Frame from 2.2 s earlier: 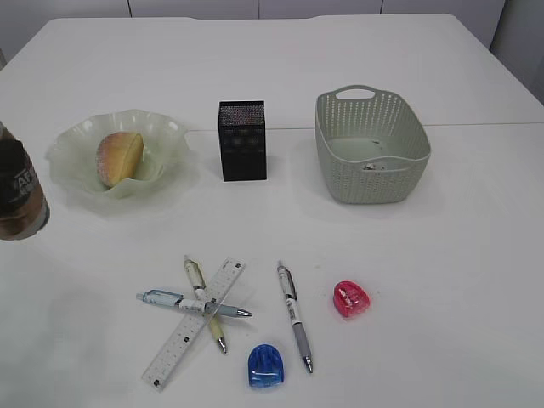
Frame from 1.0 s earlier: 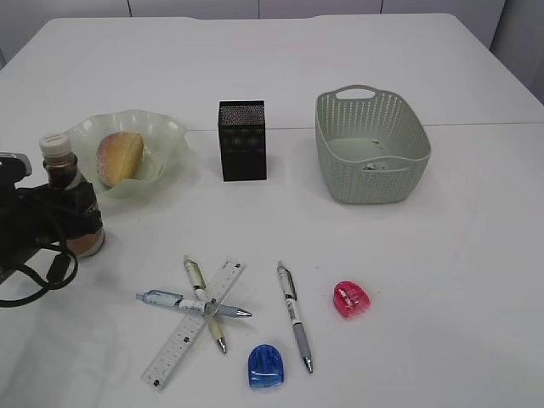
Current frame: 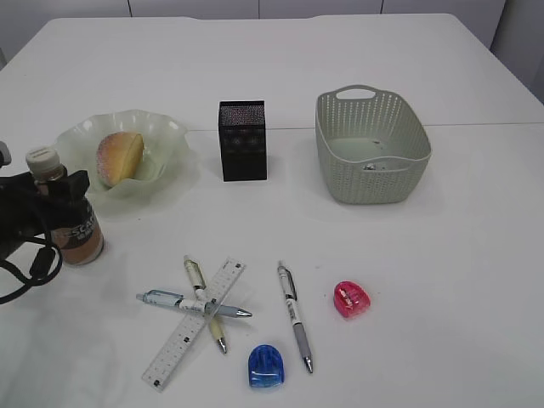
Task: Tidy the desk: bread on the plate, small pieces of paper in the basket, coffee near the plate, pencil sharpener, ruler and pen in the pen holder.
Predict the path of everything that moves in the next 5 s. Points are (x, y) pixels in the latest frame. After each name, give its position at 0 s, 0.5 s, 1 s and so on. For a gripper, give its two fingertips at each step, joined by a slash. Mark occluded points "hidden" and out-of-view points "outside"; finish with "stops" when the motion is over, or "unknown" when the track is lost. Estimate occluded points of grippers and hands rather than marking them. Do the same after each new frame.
robot's left gripper: (52, 182)/(91, 183) (40, 144)/(81, 145) (21, 99)/(64, 102) outside/(31, 116) outside outside stops
robot's right gripper: outside outside outside outside outside (499, 180)/outside (421, 245)/(473, 244) (383, 273)/(421, 260) (351, 262)/(387, 251) (342, 285)/(378, 275) (338, 301)/(373, 287)

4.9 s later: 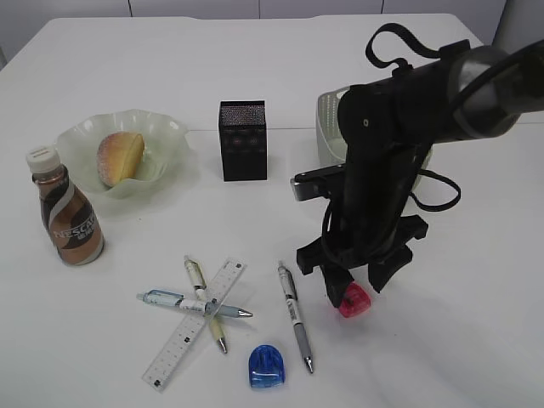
pink pencil sharpener: (351, 299) (351, 299) (351, 299) (351, 299) (352, 299) (356, 299) (355, 287) (327, 215) (295, 134) hidden (230, 50)
robot's right gripper: (334, 303)/(369, 290) (340, 314)/(374, 299) (338, 314)/(372, 299) (336, 312)/(369, 298) (336, 315)/(370, 300) (339, 314)/(367, 302) (344, 309)/(367, 299) (310, 227)/(333, 219) (274, 125)/(296, 118) (239, 66)/(261, 59) (225, 69)/(246, 62)

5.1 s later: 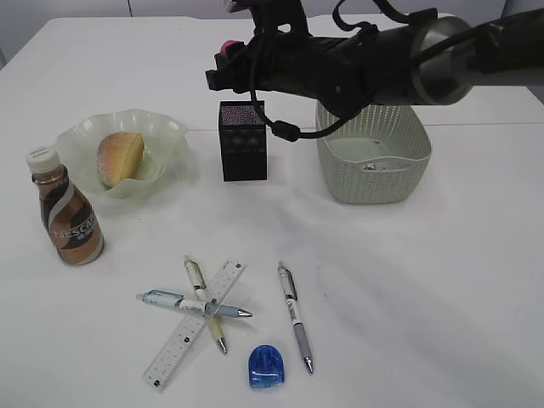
pink pencil sharpener: (230, 50) (228, 72) (241, 83) (247, 84) (256, 82) (255, 82) (254, 83) (248, 85) (238, 88) (238, 90) (237, 94)
robot's right gripper: (221, 64)/(242, 57) (218, 84)/(238, 76) (229, 94)/(248, 86) (242, 92)/(261, 85) (245, 94)/(264, 87) (246, 101)/(264, 94) (244, 95)/(262, 91) (234, 96)/(253, 91) (227, 98)/(246, 92) (225, 98)/(244, 91) (226, 104)/(245, 98)

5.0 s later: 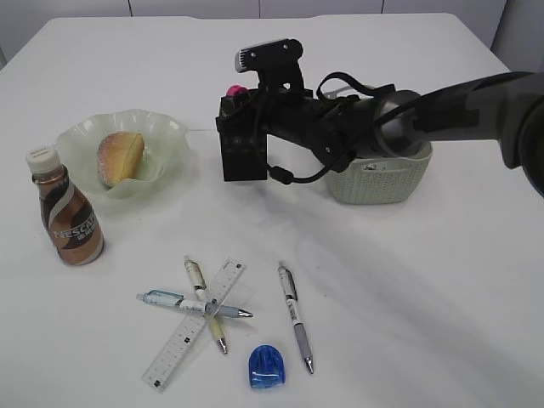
robot's right gripper: (226, 104)/(245, 98) (227, 104)/(247, 97) (225, 102)/(253, 94) (238, 78)/(269, 70) (284, 42)/(325, 39) (321, 100)/(368, 98) (329, 204)/(379, 203) (360, 287)/(417, 292) (301, 323)/(354, 324) (260, 351)/(311, 345) (249, 355)/(297, 347)

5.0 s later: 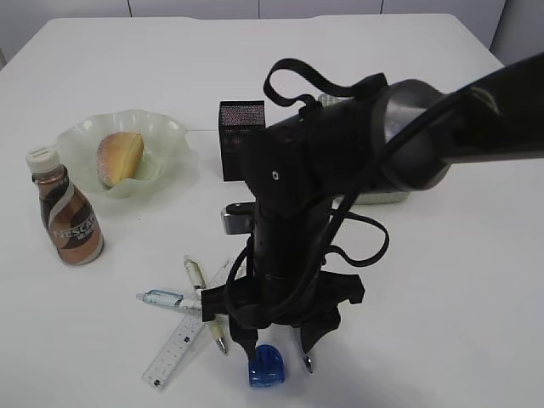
blue pencil sharpener: (266, 366) (266, 366) (266, 366) (266, 366) (266, 366) (266, 366) (267, 366) (273, 366) (287, 359) (270, 347) (220, 240)
robot's right gripper: (249, 357)/(297, 349) (238, 373)/(286, 364) (239, 386)/(287, 376) (240, 386)/(288, 376) (241, 381)/(288, 370) (243, 383)/(289, 372) (245, 386)/(290, 374) (253, 382)/(285, 374) (267, 381)/(296, 370) (255, 365)/(282, 348) (189, 258)/(216, 237)

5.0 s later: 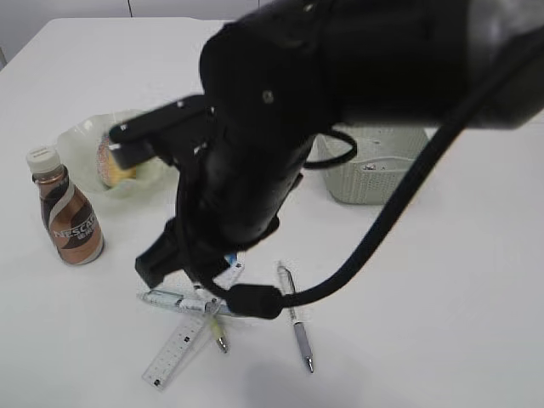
blue pencil sharpener: (223, 253) (195, 90) (249, 5) (250, 39) (244, 59) (245, 76) (244, 86) (245, 89) hidden hidden hidden
robot's right gripper: (192, 274)/(219, 253) (187, 110)/(214, 87) (241, 20)/(267, 8) (246, 50)/(268, 47) (233, 70)/(253, 67) (236, 78)/(255, 75) (237, 95)/(255, 91) (235, 97)/(257, 93) (234, 101)/(262, 95) (259, 39)/(294, 33) (303, 125)/(342, 120)

